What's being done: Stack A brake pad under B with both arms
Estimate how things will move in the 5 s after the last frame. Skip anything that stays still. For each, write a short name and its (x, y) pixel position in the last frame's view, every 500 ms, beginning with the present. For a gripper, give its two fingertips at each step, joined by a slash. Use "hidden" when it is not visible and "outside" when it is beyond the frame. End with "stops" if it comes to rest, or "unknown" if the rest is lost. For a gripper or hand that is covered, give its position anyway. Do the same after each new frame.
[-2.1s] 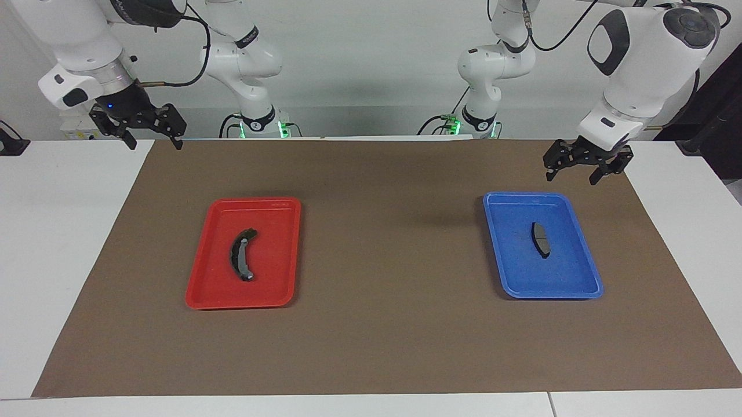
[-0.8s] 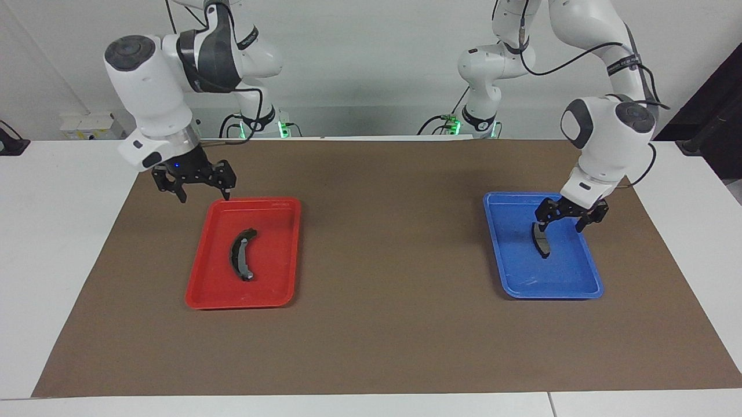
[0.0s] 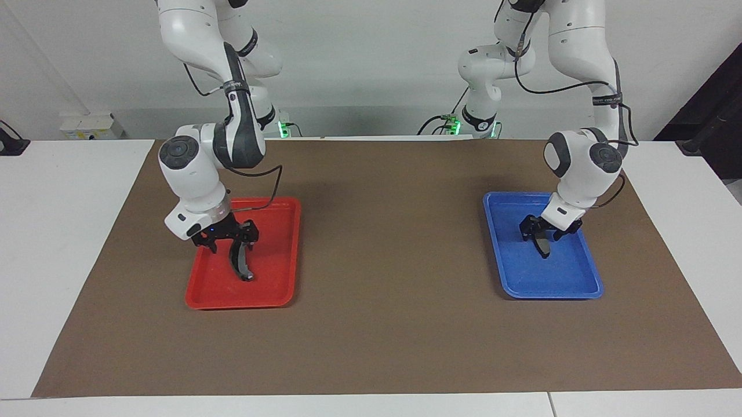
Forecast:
small dark brake pad: (540, 240) (540, 240) (540, 240) (518, 239) (438, 222) (377, 223) (361, 237) (361, 240) stops
long curved brake pad: (242, 255) (242, 255) (242, 255) (241, 255) (236, 249) (232, 239) (227, 233) (227, 233) (227, 233) (228, 233) (251, 229)
robot's left gripper: (527, 239)/(555, 239) (533, 241)/(547, 240) (534, 240)/(547, 240) (525, 238)/(540, 239) (428, 220)/(443, 221) (364, 224)/(378, 224) (353, 239)/(366, 238) (353, 243)/(366, 242) (353, 247)/(370, 246) (356, 254)/(387, 249) (399, 230)/(434, 224)
robot's right gripper: (216, 251)/(249, 249) (226, 259)/(254, 257) (227, 257)/(252, 255) (231, 256)/(246, 255) (226, 251)/(241, 249) (221, 238)/(237, 236) (215, 230)/(232, 228) (215, 230)/(232, 228) (215, 230)/(232, 228) (215, 230)/(232, 228) (240, 227)/(257, 226)

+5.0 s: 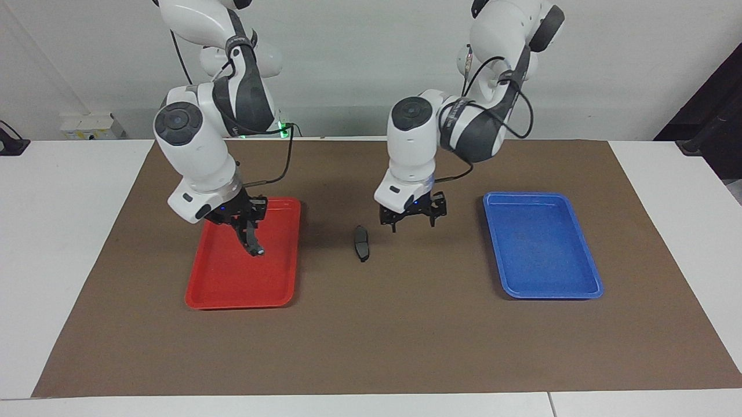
long curved brake pad: (249, 229) (316, 228) (355, 235) stops
robot's left gripper: (397, 231)/(432, 225) (510, 200)/(550, 196) (569, 165)/(609, 161) (561, 164)/(601, 160) stops
robot's right gripper: (238, 228)/(255, 226) (308, 224)/(325, 222) (347, 237)/(361, 236) (346, 241)/(360, 240) (349, 240)/(363, 238) (349, 240)/(362, 238) (338, 237)/(370, 233) (258, 207)/(296, 206) (173, 159)/(214, 159) (145, 144)/(186, 143) (138, 149)/(179, 147)

